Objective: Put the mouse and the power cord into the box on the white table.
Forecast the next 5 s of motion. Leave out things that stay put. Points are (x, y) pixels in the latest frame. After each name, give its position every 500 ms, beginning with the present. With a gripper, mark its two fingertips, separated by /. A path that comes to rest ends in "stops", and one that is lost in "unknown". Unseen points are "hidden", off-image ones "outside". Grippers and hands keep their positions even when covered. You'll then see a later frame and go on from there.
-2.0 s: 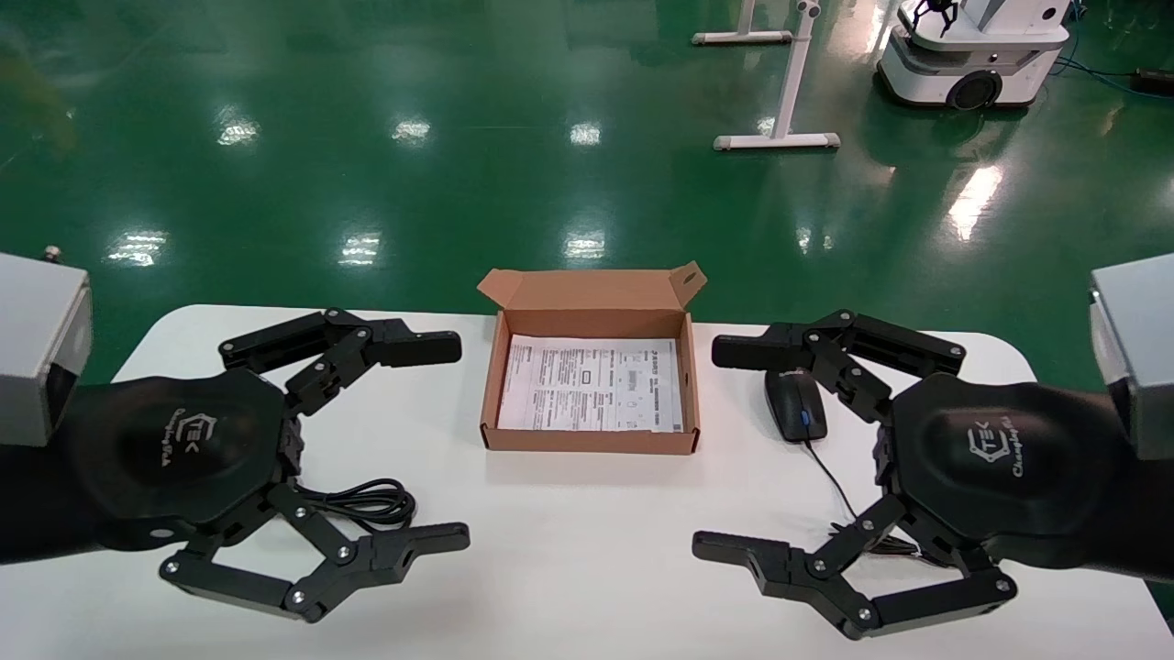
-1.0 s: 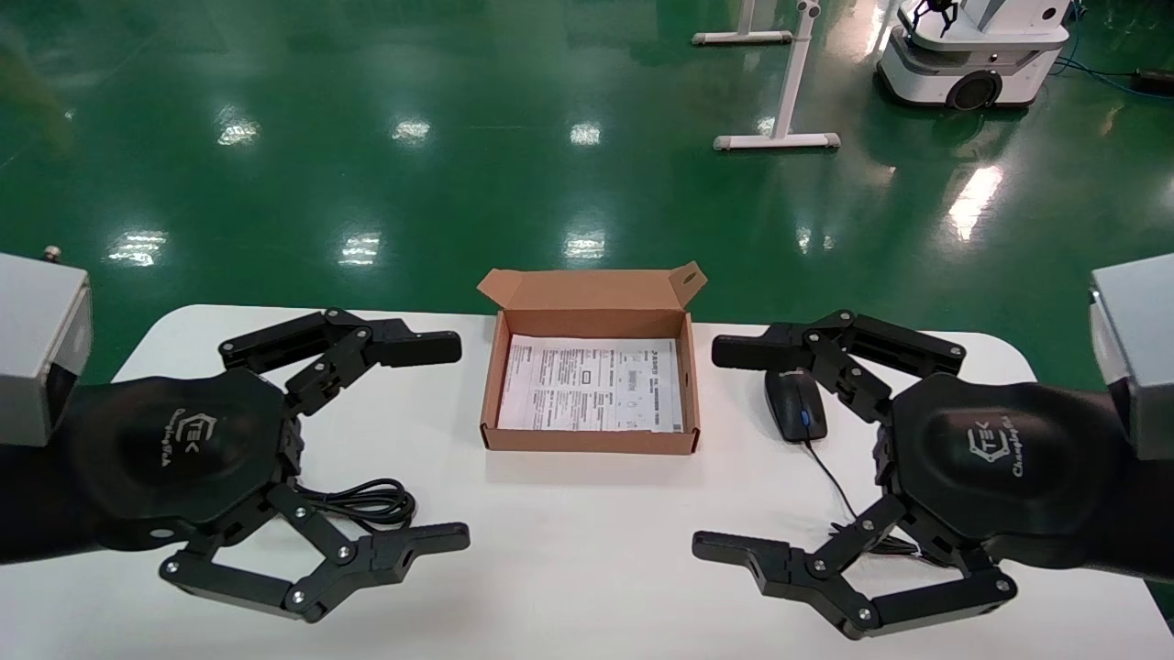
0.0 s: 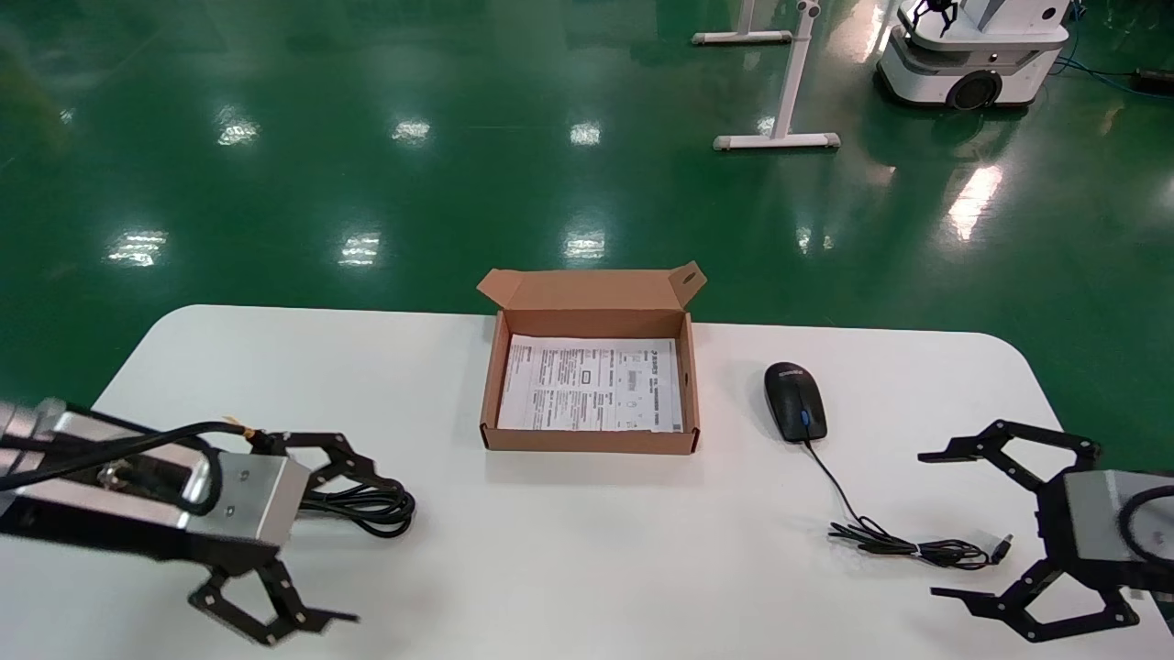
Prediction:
black wired mouse: (796, 403) (796, 403) (796, 403) (796, 403) (795, 401) (793, 399) (785, 391) (727, 343) (604, 247) (588, 353) (567, 366)
coiled black power cord: (338, 499) (338, 499) (338, 499) (338, 499) (337, 502) (336, 506) (353, 466) (380, 400) hidden hidden hidden
robot's left gripper: (344, 598)/(378, 496) (273, 552)/(314, 469) (274, 547)/(315, 471) (282, 546)/(321, 472) (288, 541)/(322, 477) (301, 529)/(319, 493) (326, 496)/(331, 484) (369, 278)/(369, 271) outside outside outside
robot's right gripper: (934, 574)/(923, 468) (948, 575)/(925, 483) (948, 587)/(922, 500) (949, 585)/(925, 499) (943, 578)/(922, 504) (931, 563)/(919, 520) (923, 533)/(920, 520) (878, 297)/(878, 290) (735, 176)/(735, 168) (657, 254)/(656, 247) (635, 329)/(633, 323)

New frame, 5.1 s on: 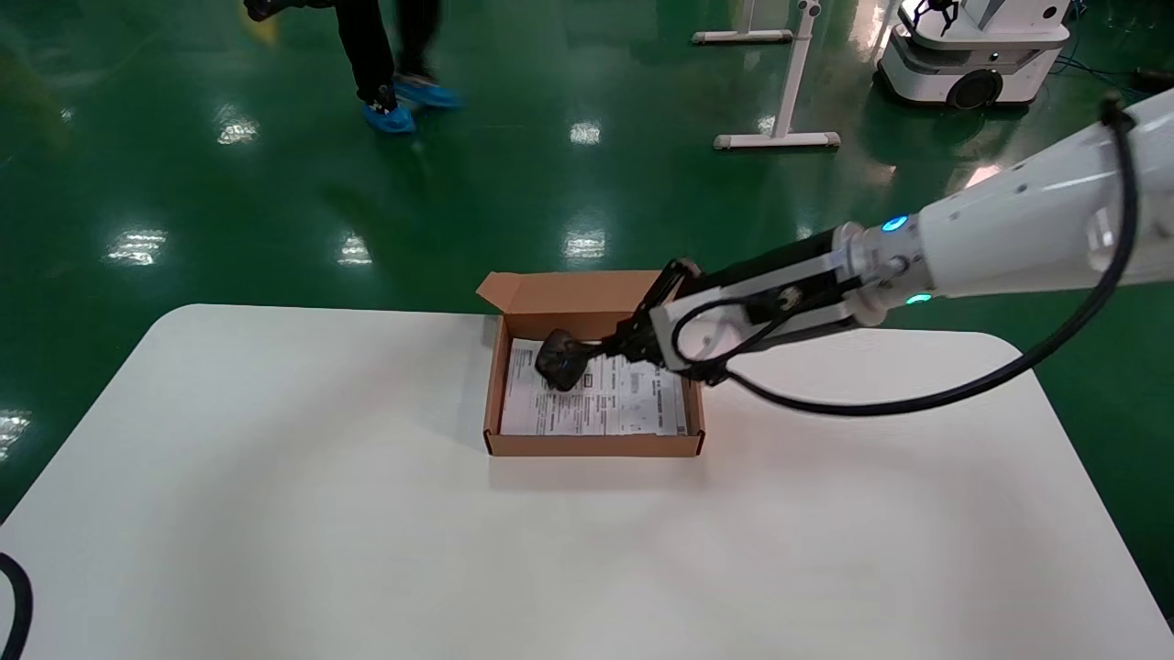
coiled black power cord: hidden hidden (398, 18) (461, 98) (632, 261) (625, 292) (613, 357) (607, 396) (598, 411) stops
robot's left gripper: outside outside (372, 28)/(371, 18) (444, 121)/(443, 112) (594, 263)/(594, 256) (602, 302)/(602, 295) (586, 361)/(587, 355) (586, 379)/(587, 368) (610, 395)/(608, 359) (594, 403)/(582, 330) (536, 421)/(520, 319)
robot's right gripper: (629, 345)/(627, 339) (618, 387)/(615, 381) (619, 393)/(613, 379) (677, 330)/(666, 286) (866, 313)/(863, 237) (929, 343)/(926, 257) (919, 341)/(916, 255) (909, 338)/(907, 251) (850, 331)/(861, 243) (797, 338)/(818, 246) (759, 378)/(782, 274)

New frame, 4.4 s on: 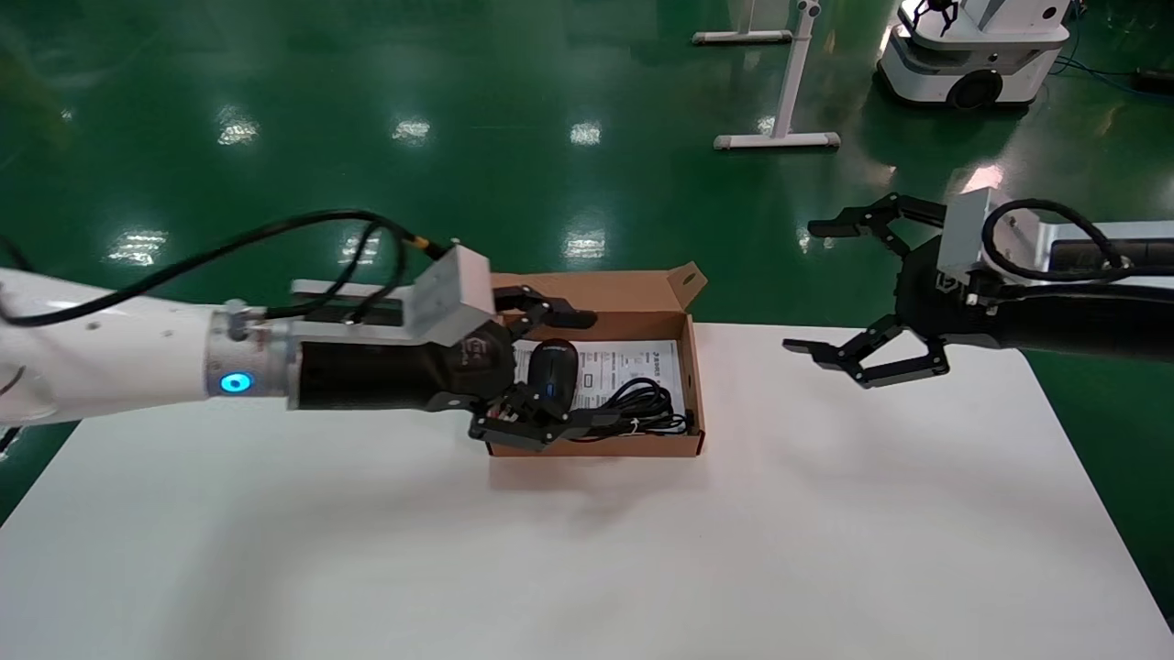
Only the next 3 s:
robot's left gripper: (601, 402)/(591, 335) (550, 415)/(534, 319) (470, 476)/(462, 344) (431, 534)/(433, 376) (436, 524)/(436, 371) stops
robot's right gripper: (806, 334)/(825, 244) (766, 366)/(789, 266) (738, 461)/(754, 331) (731, 549)/(736, 388) (732, 530)/(739, 377) stops

